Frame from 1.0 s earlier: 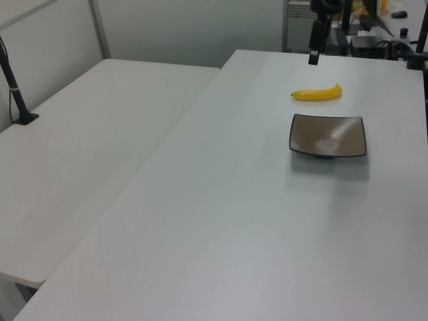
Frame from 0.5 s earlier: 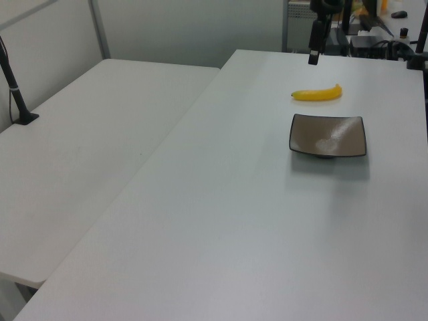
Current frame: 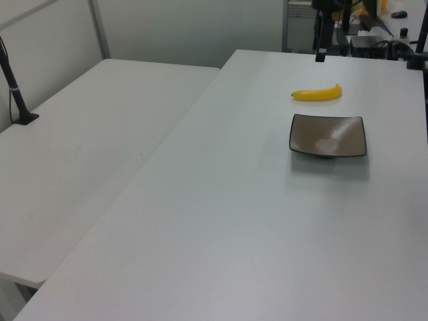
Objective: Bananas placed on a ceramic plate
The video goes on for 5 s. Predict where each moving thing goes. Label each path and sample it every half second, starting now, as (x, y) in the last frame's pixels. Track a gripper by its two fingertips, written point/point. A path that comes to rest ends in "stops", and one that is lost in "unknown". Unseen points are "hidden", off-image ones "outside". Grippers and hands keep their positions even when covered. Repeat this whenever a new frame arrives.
yellow banana: (318, 94) (318, 94) (318, 94) (318, 94) (318, 94) (318, 94) (318, 94) (318, 94) (319, 94) (317, 91) (317, 71)
black robot gripper: (320, 61)/(317, 49) (311, 51)/(310, 41) (310, 51)/(311, 41) (312, 56)/(312, 46) (312, 67)/(313, 57) (315, 83)/(315, 71) (317, 96)/(316, 85) (316, 101)/(315, 92) (317, 101)/(316, 94) (316, 98)/(315, 91) (316, 78)/(315, 71)

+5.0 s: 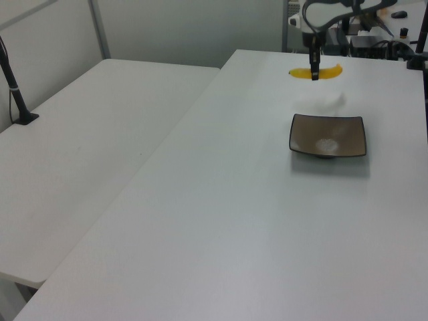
yellow banana: (316, 73) (323, 52) (330, 68) (339, 95) (341, 115) (340, 129) (334, 138) stops
black robot gripper: (315, 80)/(314, 73) (323, 59)/(323, 53) (327, 76)/(327, 68) (333, 103)/(334, 95) (331, 124)/(334, 115) (328, 136)/(332, 128) (325, 142)/(334, 130) (315, 136)/(331, 121) (306, 88)/(325, 75) (311, 65)/(326, 53) (316, 62)/(321, 51)

